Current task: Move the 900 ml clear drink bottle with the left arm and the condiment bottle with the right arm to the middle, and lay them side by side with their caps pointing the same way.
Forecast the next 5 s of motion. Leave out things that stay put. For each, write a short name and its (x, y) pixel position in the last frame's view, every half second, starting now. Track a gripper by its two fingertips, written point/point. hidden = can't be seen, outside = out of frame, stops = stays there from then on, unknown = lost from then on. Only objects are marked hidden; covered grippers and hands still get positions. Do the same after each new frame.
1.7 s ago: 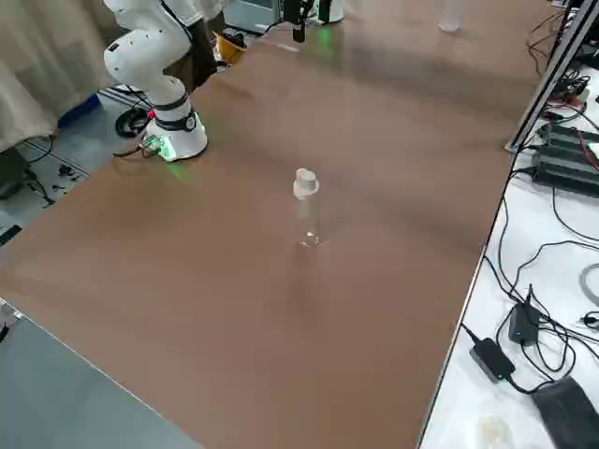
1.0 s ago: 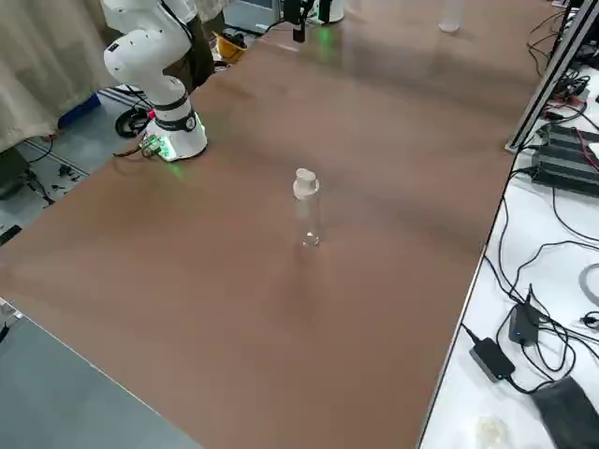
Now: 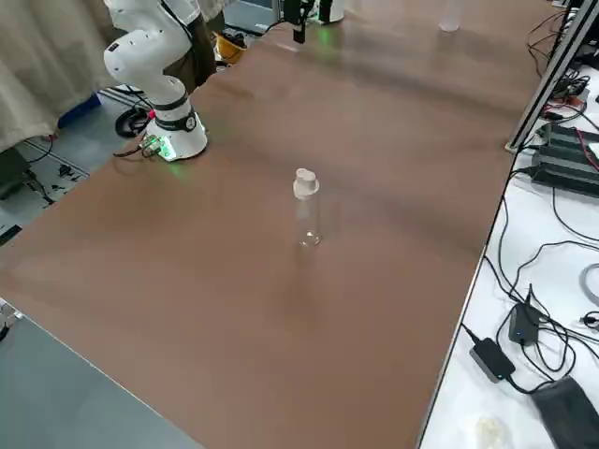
clear condiment bottle with white cap: (307, 208) (307, 208) (307, 208) (307, 208) (307, 208) (307, 208) (308, 208) (308, 209) (327, 176) (350, 135) (366, 112)
clear drink bottle with blue cap: (453, 4) (453, 4) (453, 4) (453, 4) (453, 4) (449, 8) (443, 16) (436, 24) (433, 30) (430, 36) (429, 40)
left gripper: (299, 43)/(325, 23) (302, 95)/(326, 73) (303, 141)/(326, 116) (298, 161)/(319, 137) (292, 182)/(313, 157) (292, 189)/(309, 168) (295, 189)/(308, 171) (298, 188)/(306, 174) (319, 152)/(327, 140) (344, 107)/(354, 95) (361, 82)/(372, 73)

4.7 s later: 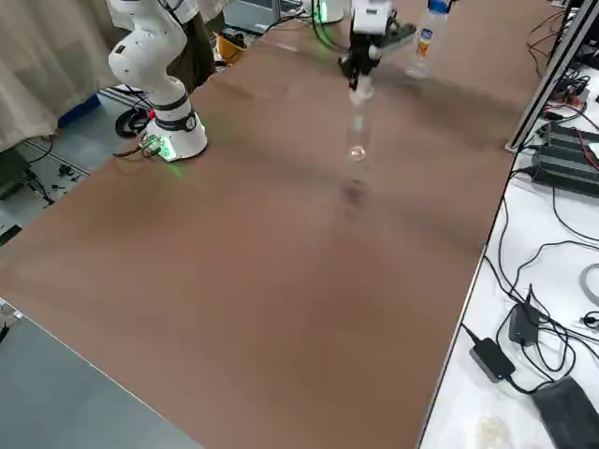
clear condiment bottle with white cap: (359, 119) (371, 107) (382, 94) (393, 82) (389, 82) (389, 84) (387, 86) stops
clear drink bottle with blue cap: (429, 38) (429, 42) (429, 45) (429, 49) (428, 51) (425, 53) stops
left gripper: (354, 89)/(364, 78) (367, 77)/(377, 69) (379, 65)/(391, 61) (392, 52)/(404, 52) (388, 53)/(402, 53) (388, 54)/(401, 55) (388, 57)/(400, 58) (385, 57)/(401, 59) (381, 56)/(402, 58) (377, 56)/(403, 58) (382, 50)/(406, 47)
right gripper: (430, 5)/(448, 11) (431, 8)/(449, 14) (432, 12)/(449, 17) (433, 16)/(449, 21) (431, 19)/(448, 23) (427, 17)/(452, 23) (429, 9)/(456, 15) outside outside outside outside

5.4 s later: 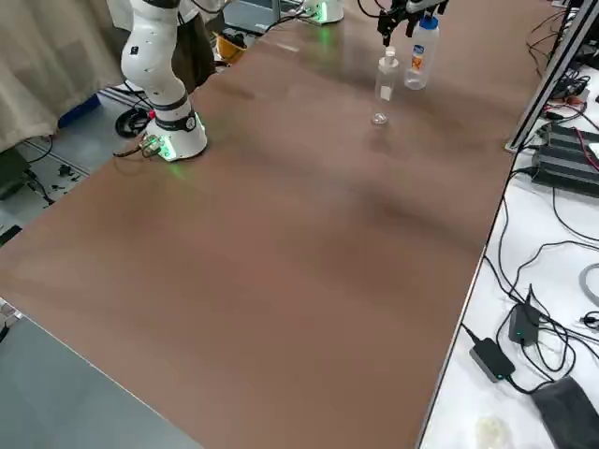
clear drink bottle with blue cap: (422, 53) (422, 53) (422, 53) (425, 52) (429, 50) (433, 51) (438, 52) (438, 54) stops
left gripper: (387, 46)/(409, 37) (390, 43)/(404, 29) (393, 42)/(390, 27) (395, 43)/(382, 30) (398, 44)/(374, 34) (402, 47)/(373, 40) (406, 52)/(376, 48) (402, 55)/(379, 52) (398, 58)/(381, 56) stops
right gripper: (428, 19)/(441, 14) (427, 20)/(440, 16) (424, 27)/(438, 18) (428, 27)/(439, 17) (435, 27)/(441, 15) (437, 24)/(447, 19) (437, 22)/(455, 26) (437, 22)/(458, 27) (437, 22)/(461, 28) (437, 22)/(463, 29) outside

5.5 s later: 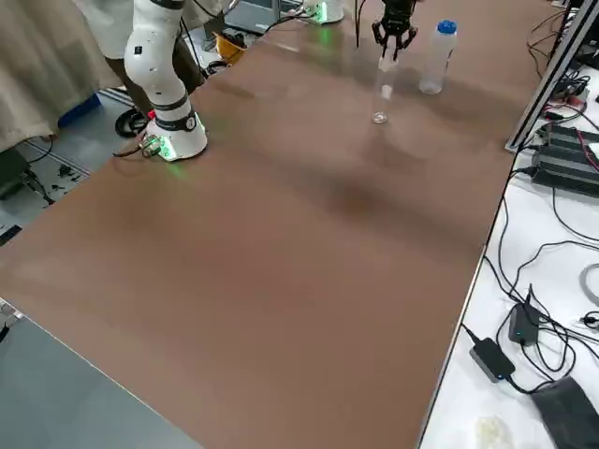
clear condiment bottle with white cap: (385, 85) (393, 81) (400, 80) (407, 82) (410, 83) stops
left gripper: (395, 60)/(383, 57) (400, 55)/(392, 50) (406, 54)/(402, 47) (413, 56)/(412, 48) (416, 58)/(416, 48) (417, 61)/(418, 50) (417, 63)/(420, 51) (421, 54)/(424, 41) (426, 37)/(431, 22) (391, 34)/(402, 18) (346, 35)/(364, 17)

